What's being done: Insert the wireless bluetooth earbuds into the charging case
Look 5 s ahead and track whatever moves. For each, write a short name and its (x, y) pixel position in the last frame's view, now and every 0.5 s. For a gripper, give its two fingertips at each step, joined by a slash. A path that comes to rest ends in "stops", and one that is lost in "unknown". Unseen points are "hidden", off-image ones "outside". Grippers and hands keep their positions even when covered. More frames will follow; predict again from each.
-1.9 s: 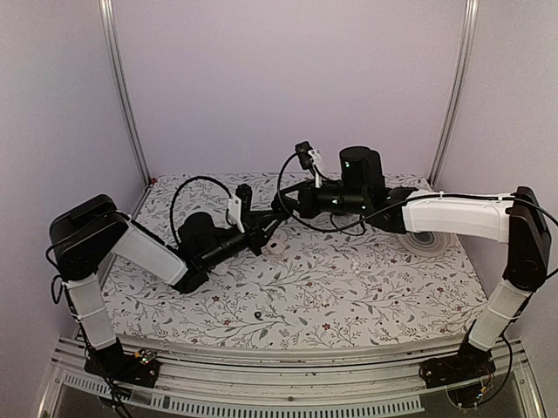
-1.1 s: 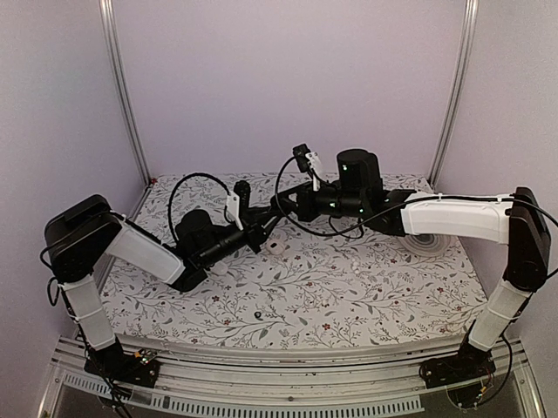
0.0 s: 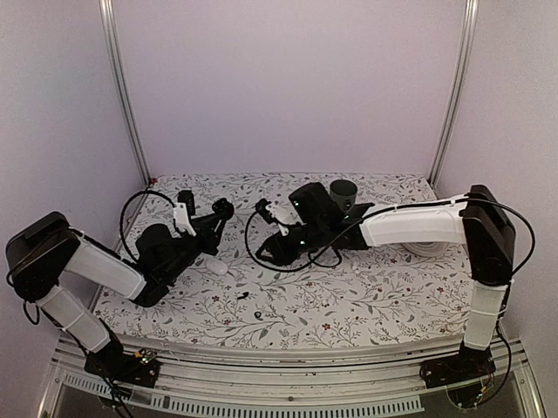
black charging case: (223, 208) (202, 208) (202, 209) (202, 210) (202, 210) (205, 210) (205, 210) (206, 210) (206, 210) (208, 210) (223, 214)
black earbud: (243, 296) (243, 296) hidden hidden hidden (243, 299) (243, 299) (243, 299) (242, 299) (240, 297) (257, 284)
robot's left gripper: (221, 215)/(225, 216) (200, 215)/(204, 215) (200, 217)/(204, 216) (201, 217)/(205, 216) (201, 217)/(205, 216) (202, 216)/(206, 216) (204, 217)/(208, 216) (204, 216)/(208, 216) (204, 216)/(207, 215) (203, 216)/(207, 215) (210, 220)/(214, 220)
robot's right gripper: (257, 257)/(265, 251) (244, 306)/(251, 295) (239, 300)/(244, 288) (235, 298)/(240, 285) (229, 301)/(233, 289) (242, 309)/(246, 298) (251, 305)/(256, 296) (246, 305)/(251, 296) (243, 306)/(247, 299) (241, 301)/(242, 299) (250, 288)/(250, 288)

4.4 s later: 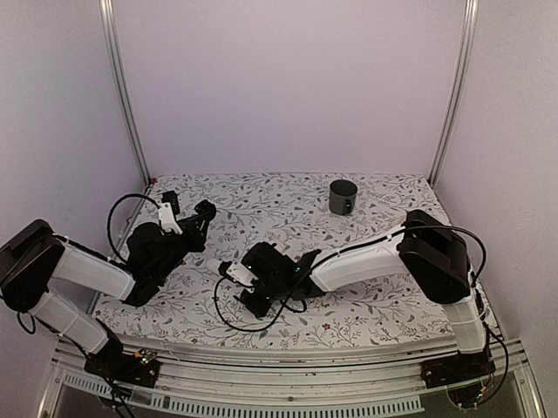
black charging case: (206, 210) (221, 213) (236, 217) (250, 224) (258, 227) (256, 225) stops
black earbud: (238, 299) (255, 286) (272, 274) (283, 287) (294, 291) (295, 289) (294, 288) (292, 287) (289, 285) (289, 283) (289, 281)
robot's left gripper: (203, 216)/(207, 215) (207, 219)/(211, 219) (233, 225)/(237, 227) (253, 238)/(257, 242) (254, 235)/(257, 238) (251, 231)/(255, 234) stops
robot's right gripper: (242, 302)/(243, 299) (247, 293)/(248, 292) (275, 280)/(276, 279) (297, 289)/(298, 289) (288, 289)/(293, 289) (299, 289)/(304, 286) (301, 293)/(305, 289) (296, 296)/(300, 292) (292, 292)/(295, 287) (290, 290)/(294, 285) (291, 287)/(291, 286)

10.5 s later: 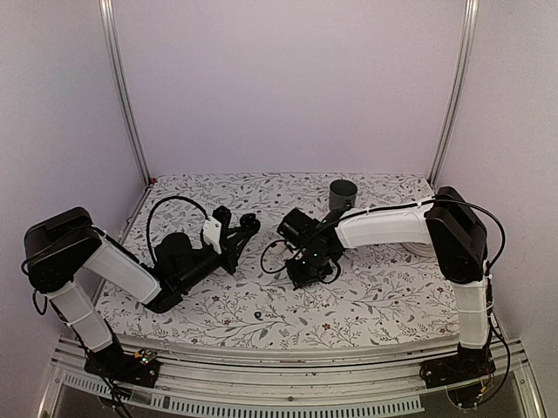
black charging case: (250, 223) (252, 222) (254, 221) (267, 216) (285, 210) (279, 207) (270, 205) (262, 202) (253, 200) (245, 198) (236, 195)
robot's left gripper: (245, 230)/(249, 233) (245, 230)/(249, 233) (247, 229)/(251, 232) (258, 226)/(262, 229) (278, 216)/(281, 219) (298, 212)/(299, 215) (260, 214)/(262, 214) (253, 205)/(256, 205) (216, 103)/(223, 102) (197, 201)/(220, 191) (208, 195)/(230, 187)
robot's right gripper: (295, 284)/(304, 281) (296, 283)/(299, 282) (302, 281)/(305, 280) (304, 242)/(307, 241) (306, 194)/(309, 193) (298, 178)/(301, 176) (326, 171)/(330, 171) (330, 178)/(336, 178) (344, 167)/(349, 167) (340, 176)/(345, 176) (338, 180)/(345, 180)

